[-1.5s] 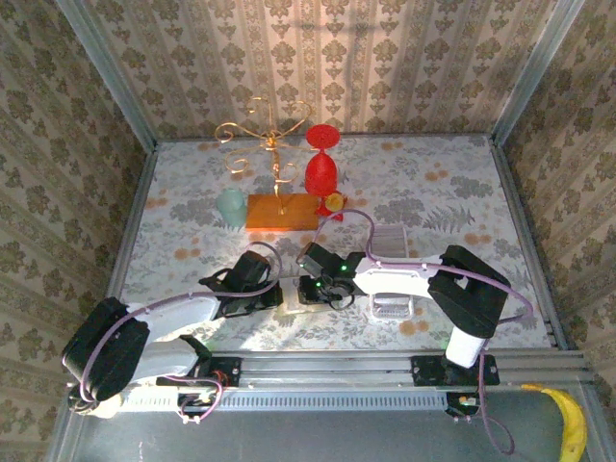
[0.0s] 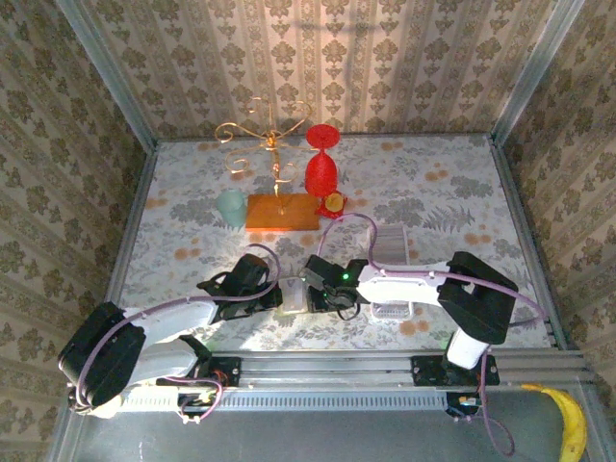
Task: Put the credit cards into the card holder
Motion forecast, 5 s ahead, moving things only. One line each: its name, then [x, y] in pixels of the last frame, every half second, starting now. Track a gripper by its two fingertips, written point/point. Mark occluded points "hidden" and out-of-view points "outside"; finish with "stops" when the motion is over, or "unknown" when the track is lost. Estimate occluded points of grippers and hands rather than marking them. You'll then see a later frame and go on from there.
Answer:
robot's left gripper: [281, 296]/[281, 296] [278, 295]/[280, 295] [270, 298]/[275, 297] [254, 299]/[258, 298] [244, 302]/[247, 301] [229, 300]/[232, 299] [236, 299]/[247, 294] [290, 273]/[291, 273] [289, 283]/[289, 283] [283, 291]/[283, 291] [278, 294]/[278, 294]
robot's right gripper: [315, 304]/[329, 302] [306, 302]/[320, 300] [293, 298]/[307, 297] [281, 298]/[294, 298] [269, 300]/[282, 300] [249, 295]/[262, 295] [276, 283]/[291, 281] [318, 295]/[333, 295] [317, 300]/[332, 300] [306, 300]/[321, 300] [291, 296]/[305, 298]

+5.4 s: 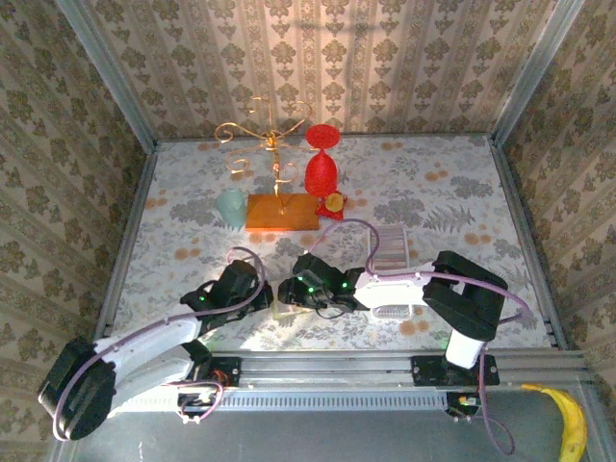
robot's left gripper: [270, 292]/[271, 292] [262, 294]/[262, 294] [257, 288]/[257, 288] [272, 272]/[272, 272] [277, 277]/[277, 277] [278, 281]/[278, 281] [278, 283]/[279, 283] [275, 281]/[275, 281] [270, 278]/[270, 278] [286, 286]/[286, 286] [283, 303]/[283, 303]
robot's right gripper: [283, 295]/[297, 298] [279, 294]/[292, 297] [280, 296]/[292, 298] [280, 296]/[291, 299] [282, 298]/[293, 300] [283, 298]/[295, 301] [289, 298]/[302, 299] [293, 293]/[308, 292] [313, 292]/[329, 289] [323, 281]/[336, 270] [382, 298]/[385, 270]

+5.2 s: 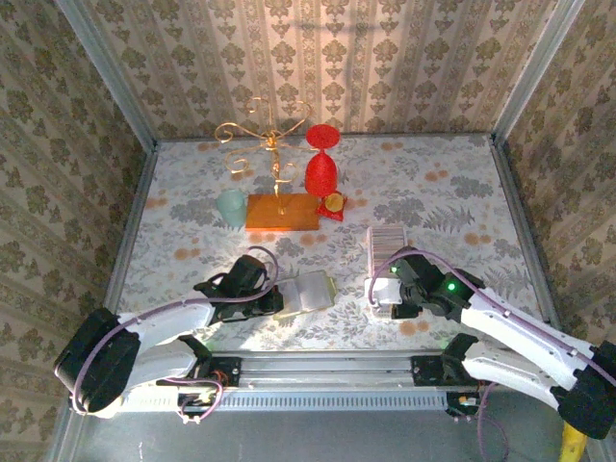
robot's left gripper: [282, 303]/[283, 303] [282, 302]/[282, 302] [282, 303]/[282, 302] [282, 303]/[282, 303] [282, 303]/[282, 303] [280, 301]/[280, 301] [268, 304]/[277, 302] [270, 294]/[278, 293] stops
robot's right gripper: [393, 304]/[392, 274] [390, 306]/[384, 273] [390, 297]/[387, 279] [392, 294]/[391, 286] [393, 293]/[393, 292] [367, 279]/[367, 279] [329, 276]/[329, 276] [374, 278]/[374, 278] [397, 299]/[397, 299] [392, 295]/[392, 295] [395, 296]/[394, 280]

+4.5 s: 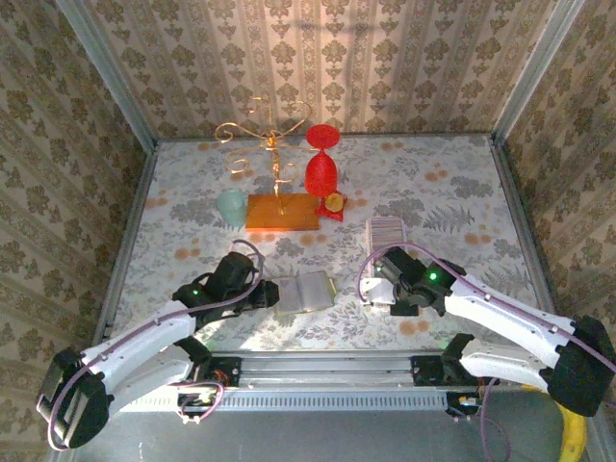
robot's right gripper: [392, 295]/[392, 295] [395, 296]/[394, 281] [392, 293]/[393, 259] [392, 289]/[392, 268] [392, 284]/[393, 272] [393, 296]/[393, 264] [388, 293]/[387, 258] [387, 286]/[386, 270] [388, 282]/[387, 276] [390, 282]/[390, 280] [389, 277]/[389, 277]

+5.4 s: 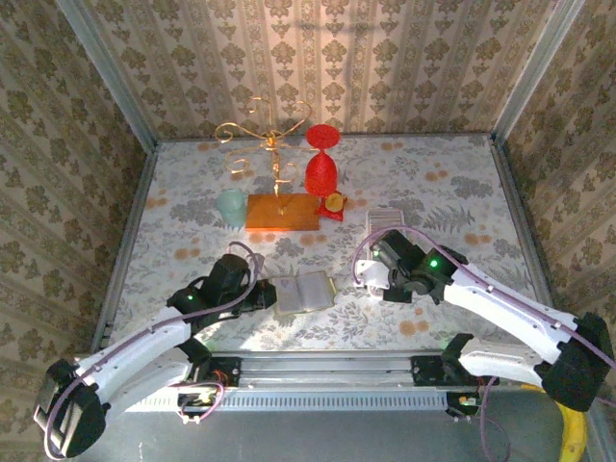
robot's left gripper: [276, 293]/[277, 293] [283, 291]/[284, 291] [286, 293]/[287, 293] [290, 281]/[290, 281] stops
robot's right gripper: [386, 281]/[386, 280] [356, 275]/[356, 275] [336, 284]/[336, 284] [391, 276]/[391, 276] [392, 284]/[392, 284] [389, 278]/[389, 278] [391, 273]/[392, 256] [396, 308]/[396, 288] [387, 308]/[387, 286] [383, 311]/[382, 293] [380, 317]/[379, 298]

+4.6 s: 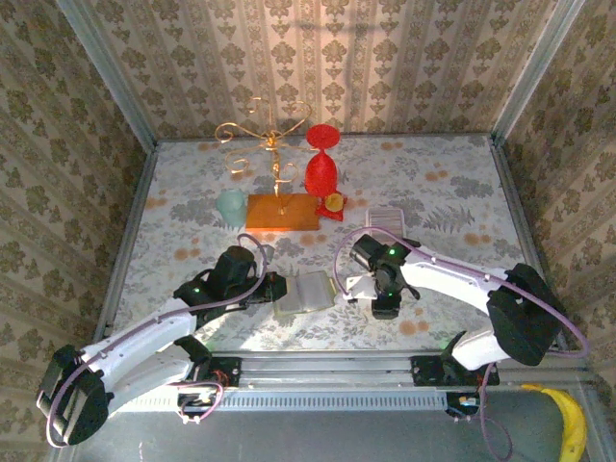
white plastic card basket: [387, 252] [387, 253] [387, 253] [387, 255] [386, 263] stops
robot's right gripper: [382, 313]/[381, 295] [380, 318]/[380, 299] [381, 309]/[382, 289] [381, 317]/[381, 298] [377, 327]/[376, 308] [376, 308]/[377, 278] [384, 293]/[383, 258] [383, 297]/[380, 261] [380, 297]/[376, 261] [379, 289]/[376, 265] [382, 288]/[380, 274]

